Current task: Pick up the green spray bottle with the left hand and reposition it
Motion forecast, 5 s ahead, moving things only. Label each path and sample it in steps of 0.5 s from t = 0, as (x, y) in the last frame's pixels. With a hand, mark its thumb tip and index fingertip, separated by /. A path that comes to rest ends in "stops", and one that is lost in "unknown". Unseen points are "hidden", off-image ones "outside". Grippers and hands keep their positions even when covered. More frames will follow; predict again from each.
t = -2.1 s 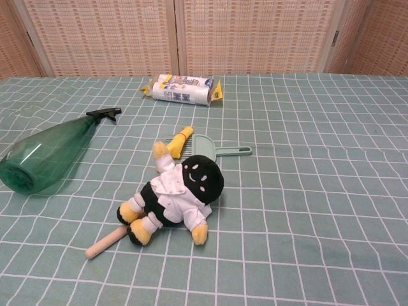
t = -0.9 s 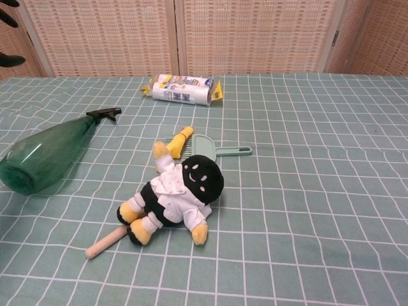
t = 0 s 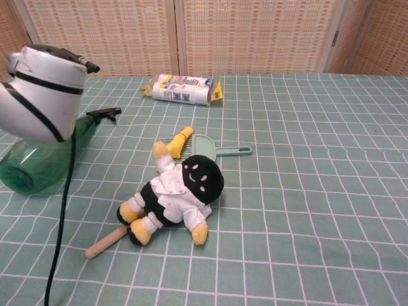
green spray bottle: (51, 152) (51, 152) (51, 152) (51, 152) (51, 152) (51, 152) (52, 143) (60, 110) (70, 67) (83, 34) (81, 27)
left robot hand: (99, 69)/(76, 73) (110, 104)/(83, 96) (102, 120)/(71, 114) (93, 126)/(61, 118) (95, 132)/(65, 124) (88, 139)/(61, 128) (82, 129)/(58, 115) (80, 89)/(56, 75) (79, 39)/(58, 29) (77, 6)/(64, 5) (81, 2)/(67, 0)

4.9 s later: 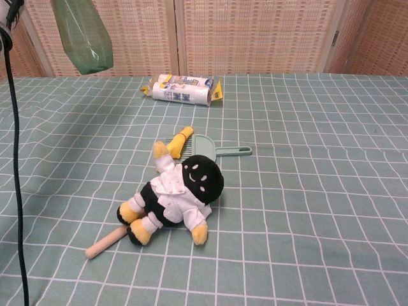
green spray bottle: (81, 23) (82, 43) (78, 60) (79, 63) (84, 73) (87, 84) (87, 94) (87, 95) (85, 97) (86, 98) (92, 99)
left robot hand: (80, 0)/(66, 0) (89, 10)/(72, 0) (79, 27)/(66, 3) (76, 28)/(65, 2) (82, 38)/(73, 11) (87, 51)/(83, 27) (88, 64)/(84, 38) (82, 64)/(67, 22) (74, 62)/(58, 15) (76, 65)/(66, 14) (91, 72)/(88, 18)

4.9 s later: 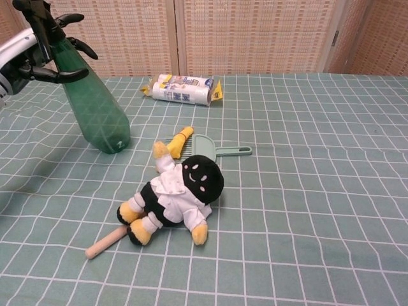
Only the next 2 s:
green spray bottle: (90, 99) (102, 99) stops
left robot hand: (88, 71)/(84, 17) (105, 75)/(103, 23) (102, 70)/(101, 19) (88, 84)/(94, 28) (54, 88)/(62, 35)

